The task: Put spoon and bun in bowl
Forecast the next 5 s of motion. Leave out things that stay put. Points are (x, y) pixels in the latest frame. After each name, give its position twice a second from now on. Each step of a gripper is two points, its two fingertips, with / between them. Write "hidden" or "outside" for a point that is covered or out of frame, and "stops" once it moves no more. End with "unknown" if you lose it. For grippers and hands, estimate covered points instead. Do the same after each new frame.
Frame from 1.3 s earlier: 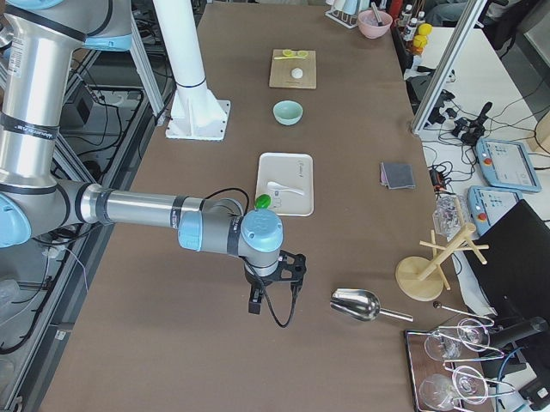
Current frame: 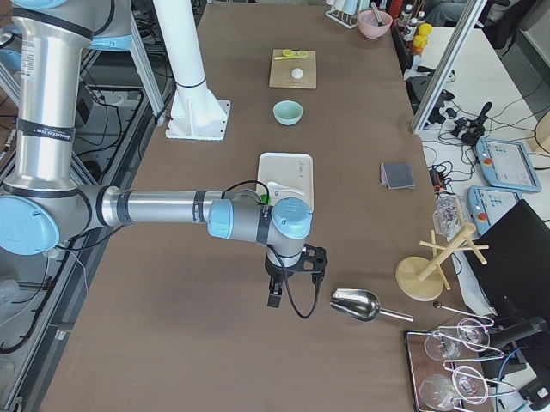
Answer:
white spoon: (284, 188) hidden hidden hidden (284, 188) (284, 188) (284, 188) (284, 188) (285, 183) (286, 179) (288, 165)
robot's left gripper: outside outside outside/(304, 3) (302, 5)/(304, 12) (305, 17)/(306, 25) (309, 27)/(309, 36) stops
robot's right gripper: (277, 272)/(273, 302) (280, 267)/(277, 296) (284, 254)/(280, 280) (288, 227)/(283, 250) (290, 194)/(286, 214) (290, 183)/(286, 200) (292, 187)/(288, 203) (291, 183)/(287, 197) (289, 186)/(286, 195) (288, 186)/(288, 187) (293, 166)/(292, 167)

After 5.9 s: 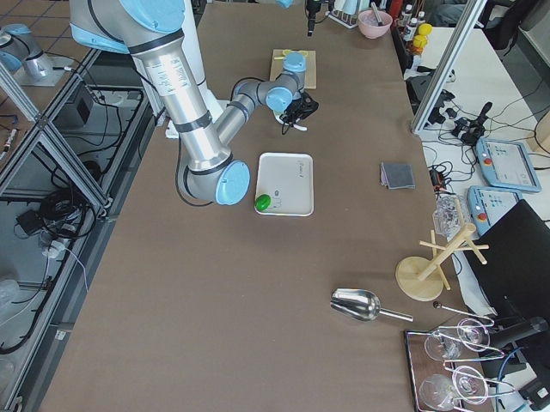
robot's left gripper: (308, 30)/(307, 38) (307, 30)/(307, 39) (307, 32)/(307, 40) (299, 48)/(302, 57) (291, 65)/(295, 74) (288, 68)/(290, 77) (291, 67)/(291, 76) (294, 70)/(294, 78) (294, 75)/(294, 76) (289, 83)/(289, 84) (278, 100)/(278, 101)
robot's right gripper: (293, 124)/(292, 125) (295, 110)/(294, 111) (295, 110)/(292, 112) (299, 105)/(284, 115) (304, 109)/(289, 120) (302, 116)/(288, 129) (303, 118)/(289, 130) (305, 118)/(291, 131) (307, 120)/(293, 133) (310, 130)/(297, 145) (312, 142)/(300, 159)

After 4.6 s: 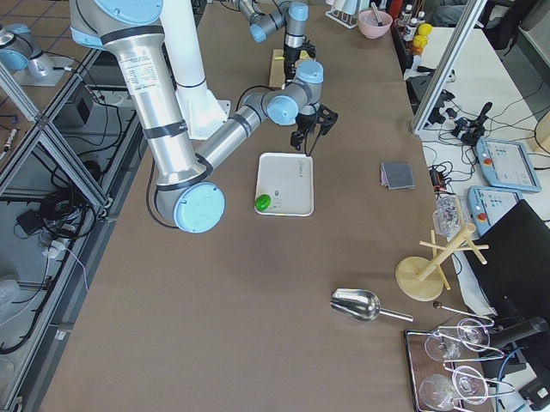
robot's left gripper: (285, 87)/(285, 88) (278, 102)/(278, 103) (279, 101)/(281, 106) (303, 67)/(302, 77) (326, 31)/(322, 40) (328, 7)/(325, 14) outside/(320, 7) outside/(315, 5) stops
robot's right gripper: (310, 133)/(298, 149) (312, 143)/(300, 160) (314, 149)/(303, 166) (321, 169)/(313, 188) (328, 197)/(325, 218) (322, 220)/(320, 244) (309, 239)/(304, 265) (305, 243)/(300, 269) (303, 246)/(298, 272) (303, 251)/(302, 278) (309, 248)/(308, 275)

